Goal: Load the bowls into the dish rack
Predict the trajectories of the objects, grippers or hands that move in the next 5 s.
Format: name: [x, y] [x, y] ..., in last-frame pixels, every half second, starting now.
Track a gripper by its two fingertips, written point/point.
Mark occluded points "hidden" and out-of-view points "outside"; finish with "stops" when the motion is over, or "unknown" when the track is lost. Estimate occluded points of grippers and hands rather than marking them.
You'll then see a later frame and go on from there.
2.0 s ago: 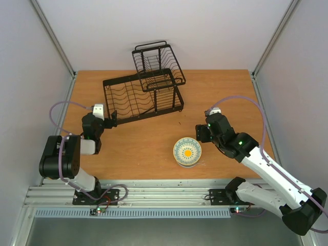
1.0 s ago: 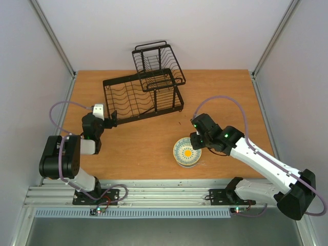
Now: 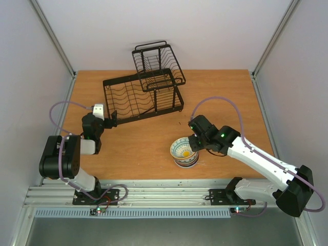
yellow and blue patterned bowl: [184, 149] [186, 149] [183, 145] [167, 138] [151, 138] [149, 136] [149, 134] [148, 135] [144, 136] [142, 139] [137, 134]
robot's left gripper: [99, 109]/[116, 111] [99, 109]/[116, 111] [100, 109]/[116, 111] [114, 105]/[124, 110] [130, 117]/[133, 123] [135, 126]/[134, 130] [139, 136]/[141, 141] [139, 131]/[141, 136] [139, 133]/[139, 133] [138, 134]/[139, 135] [133, 129]/[133, 130]
robot's right gripper: [190, 137]/[191, 137] [191, 136]/[191, 136] [192, 133]/[192, 133] [176, 120]/[176, 120] [151, 124]/[151, 124] [148, 121]/[148, 121] [148, 120]/[148, 120] [147, 121]/[147, 121] [142, 124]/[142, 124] [140, 131]/[150, 120] [139, 148]/[150, 133]

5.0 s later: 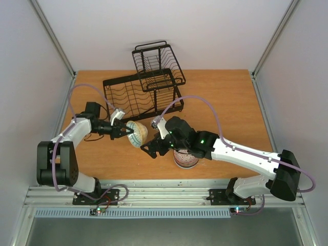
yellow and blue patterned bowl: [137, 134] [136, 137] [137, 138] [139, 139] [140, 140] [141, 128] hidden hidden [144, 119] [142, 119] [132, 119]
black wire dish rack: [146, 90] [146, 90] [146, 90] [146, 90] [146, 90] [146, 90] [146, 90] [149, 91] [155, 96] [159, 102] [159, 103]
robot's left gripper: [133, 130]/[133, 130] [134, 133]/[133, 133] [134, 135]/[134, 135] [136, 133]/[136, 133] [135, 131]/[137, 138] [116, 114]/[126, 119] [108, 109]/[119, 112] [111, 110]/[114, 111] [114, 113]/[116, 114] [115, 120]/[125, 126] [98, 116]/[111, 120]
robot's right gripper: [139, 147]/[150, 132] [134, 148]/[145, 133] [132, 147]/[142, 132] [135, 141]/[143, 133] [137, 143]/[145, 134] [137, 132]/[146, 122] [125, 125]/[132, 113] [127, 124]/[134, 112] [132, 127]/[140, 115] [135, 125]/[142, 114] [125, 127]/[131, 115]

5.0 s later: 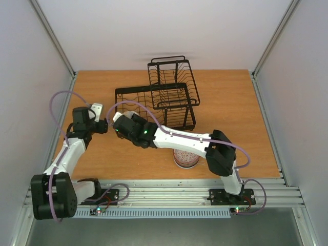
yellow and blue patterned bowl: [131, 119] [131, 112] [137, 105] [150, 100] [153, 100] [155, 102] [152, 105] stops
robot's right gripper: [125, 127]/[130, 115] [125, 118]/[129, 108] [133, 109]/[136, 99] [144, 103]/[147, 94] [148, 104]/[150, 95] [148, 107]/[153, 93] [139, 111]/[144, 97] [133, 112]/[138, 97] [121, 128]/[128, 113] [172, 136]/[181, 131] [204, 144]/[211, 142]

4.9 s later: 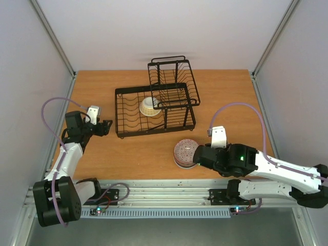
pink patterned bowl with dotted white outside: [187, 152] [187, 152] [186, 152] [186, 151] [178, 143] [153, 140] [140, 135] [131, 132] [130, 140] [130, 143] [130, 146]
robot's left gripper: [100, 117]/[112, 120] [100, 117]/[112, 120] [100, 117]/[112, 121] [101, 117]/[113, 121] [107, 120]/[117, 124] [118, 124]/[123, 129] [124, 129]/[129, 135] [126, 131]/[129, 135] [126, 134]/[126, 134] [128, 136]/[128, 136] [129, 139]/[129, 140]
robot's right gripper: [204, 144]/[211, 142] [194, 142]/[201, 139] [191, 143]/[193, 142] [193, 141]/[193, 141] [185, 131]/[185, 131] [156, 128]/[156, 128] [142, 122]/[142, 122] [132, 120]/[132, 120] [129, 128]/[135, 121] [137, 144]/[146, 134] [130, 151]/[138, 140]

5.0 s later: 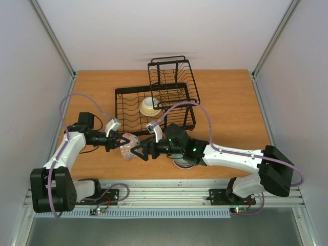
yellow and blue patterned bowl: [150, 107] [150, 107] [150, 107] [150, 107] [150, 107] [150, 107] [151, 106] [159, 105] [167, 105] [170, 105] [171, 105]
pink patterned bowl with dotted white outside: [130, 147] [130, 146] [129, 146] [130, 138] [129, 128] [125, 112] [130, 105] [138, 104] [147, 101] [150, 99] [151, 99]
robot's left gripper: [129, 139]/[129, 140] [128, 139]/[128, 139] [127, 139]/[127, 139] [125, 132]/[128, 139] [105, 120]/[116, 125] [91, 117]/[104, 118] stops
robot's right gripper: [130, 151]/[138, 140] [129, 151]/[137, 140] [128, 152]/[134, 145] [124, 154]/[132, 145] [121, 136]/[130, 124] [119, 121]/[125, 109] [126, 113]/[131, 102] [133, 111]/[138, 101] [142, 108]/[146, 97] [145, 106]/[148, 95] [144, 108]/[149, 94]

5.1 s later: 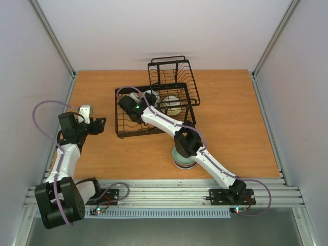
pale green bowl: [185, 154] [185, 154] [185, 154] [185, 154] [185, 154] [185, 154] [185, 153] [185, 151] [176, 147] [154, 144] [146, 140]
robot's left gripper: [93, 117]/[105, 118] [93, 117]/[105, 118] [94, 117]/[106, 118] [96, 117]/[108, 119] [97, 117]/[109, 119] [97, 117]/[109, 119] [98, 117]/[109, 119] [100, 117]/[111, 120] [105, 119]/[115, 123] [117, 124]/[123, 131] [127, 132]/[131, 142]
robot's right gripper: [144, 108]/[149, 93] [136, 117]/[142, 101] [142, 127]/[153, 114] [183, 145]/[194, 139] [190, 146]/[196, 144] [191, 146]/[192, 145] [192, 144]/[193, 144] [193, 140]/[193, 140] [181, 135]/[181, 135] [156, 132]/[156, 132] [145, 126]/[145, 126]

